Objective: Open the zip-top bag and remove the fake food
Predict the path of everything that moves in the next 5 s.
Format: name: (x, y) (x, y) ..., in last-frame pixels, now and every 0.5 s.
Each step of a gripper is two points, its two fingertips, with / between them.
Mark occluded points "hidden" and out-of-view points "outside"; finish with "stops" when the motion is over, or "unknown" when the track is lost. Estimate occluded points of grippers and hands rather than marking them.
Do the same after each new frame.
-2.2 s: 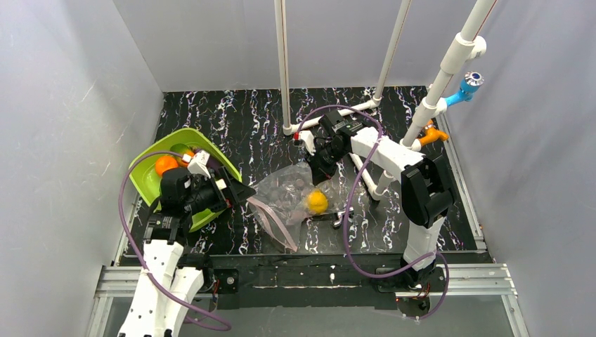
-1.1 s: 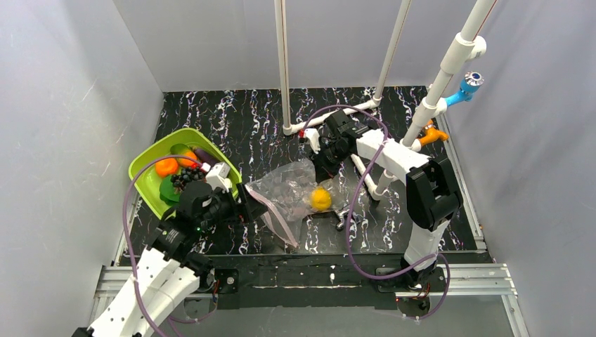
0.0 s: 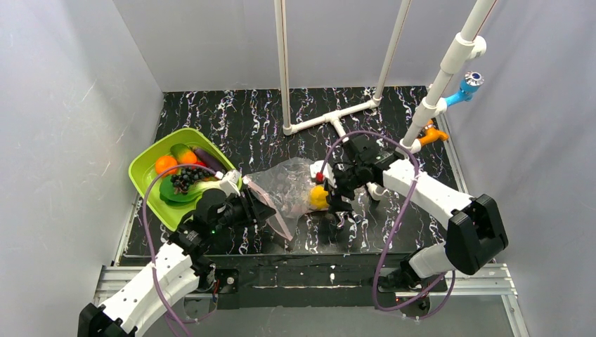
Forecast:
yellow fake fruit: (319, 196) (316, 193) (314, 190) (313, 189) (313, 188) (309, 191) (306, 196) (301, 196) (300, 196) (306, 195) (312, 194)
robot's left gripper: (270, 212)/(276, 211) (273, 208)/(278, 207) (269, 207)/(280, 205) (272, 216)/(285, 211) (284, 216)/(298, 211) (288, 208)/(288, 208) (293, 213)/(293, 213) (290, 215)/(290, 215) (287, 219)/(287, 219) (261, 217)/(261, 217) (263, 221)/(265, 221)
robot's right gripper: (328, 212)/(325, 190) (324, 201)/(322, 180) (324, 198)/(324, 180) (323, 199)/(324, 182) (323, 200)/(324, 185) (324, 199)/(325, 184) (318, 201)/(319, 187) (316, 205)/(318, 189) (314, 199)/(314, 199) (324, 181)/(324, 181) (334, 199)/(334, 199)

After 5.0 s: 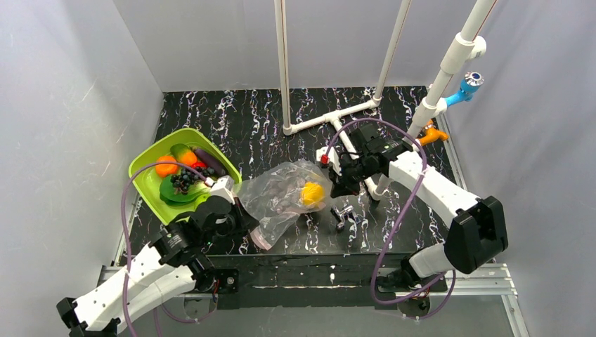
clear zip-top bag: (283, 198) (288, 206) (289, 208) (289, 207) (291, 198) (294, 194) (300, 192) (301, 193) stops
yellow fake fruit: (312, 194) (308, 198) (303, 196) (303, 195) (303, 191) (310, 187) (321, 186) (320, 186) (314, 188) (308, 192) (306, 192)
robot's left gripper: (261, 221)/(261, 221) (255, 220)/(274, 218) (246, 224)/(247, 224) (263, 225)/(264, 225) (271, 210)/(278, 208) (270, 205)/(280, 206) (273, 202)/(282, 203) (274, 203)/(282, 204) (278, 203)/(288, 204) (283, 201)/(297, 200) (289, 198)/(298, 195)
robot's right gripper: (331, 196)/(331, 196) (339, 199)/(339, 199) (341, 197)/(341, 197) (340, 198)/(340, 198) (338, 202)/(339, 196) (331, 186)/(330, 165) (328, 184)/(326, 163) (330, 189)/(326, 173) (326, 195)/(325, 192) (321, 198)/(321, 198) (320, 199)/(320, 199)

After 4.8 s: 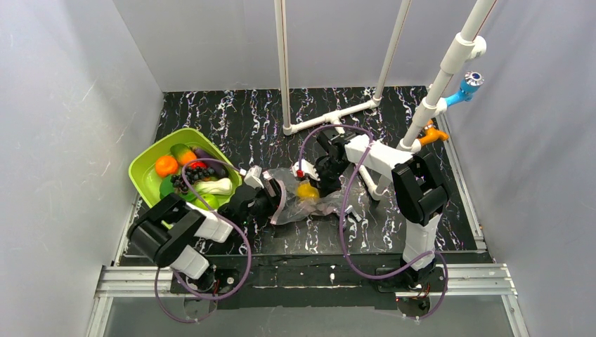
clear zip-top bag: (304, 197) (302, 195) (303, 195) (303, 196) (304, 196) (304, 195) (302, 196) (301, 196) (299, 197) (296, 201) (293, 204)
yellow fake fruit: (307, 192) (305, 193) (306, 195) (308, 197) (309, 197) (309, 196) (301, 197) (293, 198) (286, 199) (284, 203) (282, 206)
robot's left gripper: (287, 201)/(299, 198) (288, 190)/(296, 187) (294, 195)/(301, 193) (295, 196)/(305, 193) (302, 200)/(315, 196) (303, 198)/(317, 194) (305, 197)/(316, 195) (294, 197)/(306, 196) (282, 201)/(293, 199) (275, 212)/(287, 209) (274, 210)/(292, 205)

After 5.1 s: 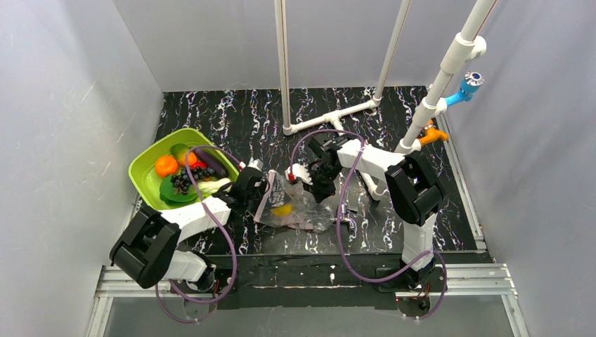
yellow fake fruit: (282, 207) (278, 208) (277, 209) (274, 212) (274, 213) (276, 212) (276, 211) (278, 208) (273, 212) stops
robot's left gripper: (275, 206)/(291, 201) (273, 205)/(287, 201) (272, 210)/(284, 205) (268, 214)/(281, 210) (263, 211)/(282, 207) (268, 209)/(285, 205) (271, 211)/(285, 209) (269, 205)/(282, 202) (266, 212)/(277, 207) (266, 219)/(277, 214) (260, 220)/(275, 216)

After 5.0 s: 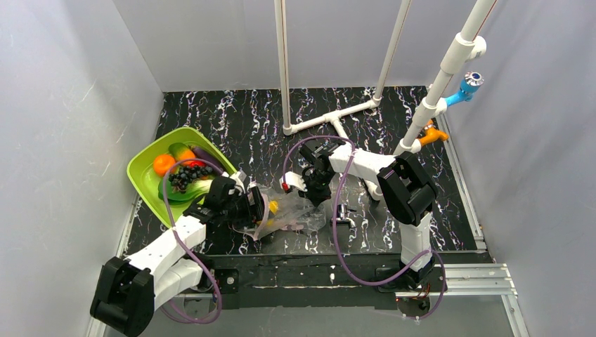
clear zip-top bag: (286, 210) (284, 211) (283, 212) (284, 212) (286, 211) (286, 211) (286, 211) (286, 211) (284, 212) (283, 192) (291, 176)
yellow fake fruit: (269, 211) (268, 207) (267, 203) (260, 205) (248, 202) (234, 194) hidden hidden (187, 216) stops
robot's left gripper: (257, 220)/(273, 216) (256, 215)/(269, 213) (256, 211)/(269, 209) (245, 213)/(259, 212) (238, 215)/(253, 214) (218, 201)/(235, 198) (185, 194)/(202, 187) (174, 215)/(189, 202) (173, 210)/(196, 191) (207, 192)/(229, 183) (224, 191)/(242, 184)
robot's right gripper: (315, 205)/(315, 205) (316, 205)/(316, 205) (316, 205)/(316, 205) (318, 204)/(318, 204) (321, 202)/(321, 202) (321, 202)/(321, 202) (320, 203)/(320, 203) (320, 203)/(320, 203) (318, 201)/(318, 201) (320, 181)/(320, 181) (332, 176)/(337, 163)

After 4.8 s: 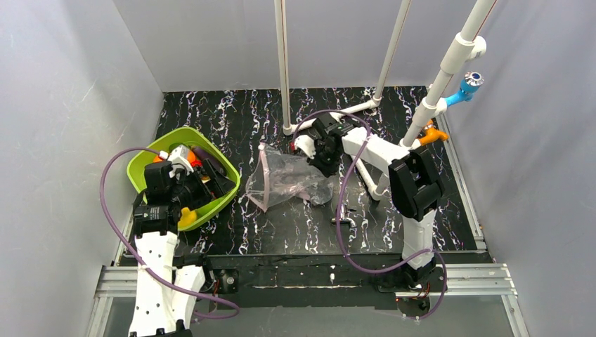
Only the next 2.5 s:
robot's left gripper: (214, 192)/(234, 183) (225, 191)/(243, 184) (223, 180)/(239, 170) (227, 176)/(246, 174) (200, 178)/(226, 178) (206, 181)/(232, 184)
robot's right gripper: (326, 176)/(326, 175) (331, 174)/(337, 159) (343, 196)/(343, 174) (376, 216)/(386, 181) (379, 200)/(398, 173) (381, 192)/(401, 169)

